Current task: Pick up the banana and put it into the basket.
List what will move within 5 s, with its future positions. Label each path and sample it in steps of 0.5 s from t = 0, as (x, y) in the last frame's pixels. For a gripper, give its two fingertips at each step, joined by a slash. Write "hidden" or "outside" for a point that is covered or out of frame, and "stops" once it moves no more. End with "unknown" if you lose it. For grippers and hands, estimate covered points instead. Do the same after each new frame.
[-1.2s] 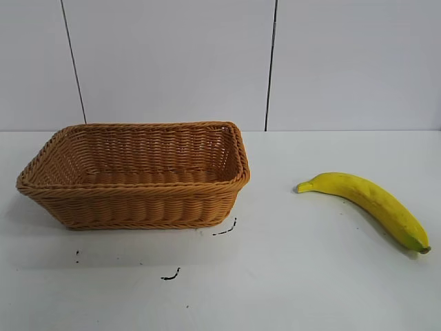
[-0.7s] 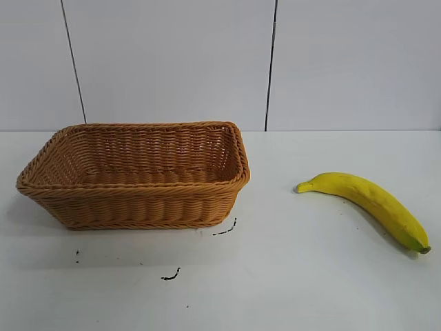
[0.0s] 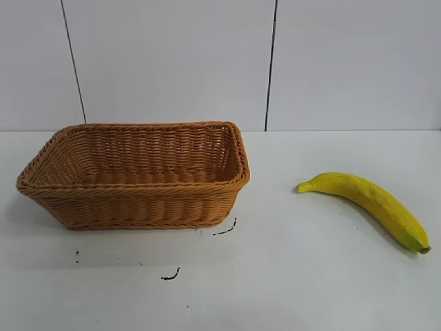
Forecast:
yellow banana: (371, 201) (371, 201) (371, 201) (371, 201) (371, 201) (370, 201) (380, 168) (394, 119) (391, 82) (314, 73) (199, 84)
black robot gripper: outside outside outside (362, 168)/(415, 154) (349, 208)/(399, 196) (354, 214)/(390, 203) (370, 180)/(396, 169) (387, 133)/(411, 122) (385, 97)/(408, 87) (309, 89)/(332, 78) (198, 100)/(216, 87)

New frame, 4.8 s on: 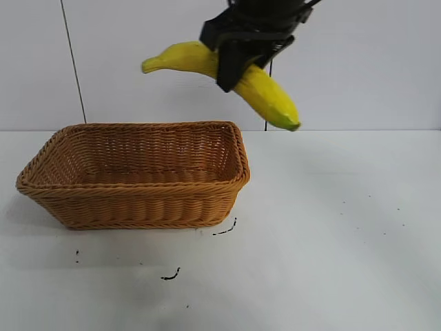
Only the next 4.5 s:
yellow banana: (227, 74) (139, 105) (155, 138) (160, 159) (164, 175) stops
black robot gripper: (225, 91)/(246, 79) (141, 120)/(153, 105) (156, 150)/(164, 135) (142, 147)/(156, 131) (156, 134)/(182, 120) (263, 91)/(314, 87) (329, 90)/(390, 90) (361, 97)/(413, 97) (413, 117)/(440, 117) outside

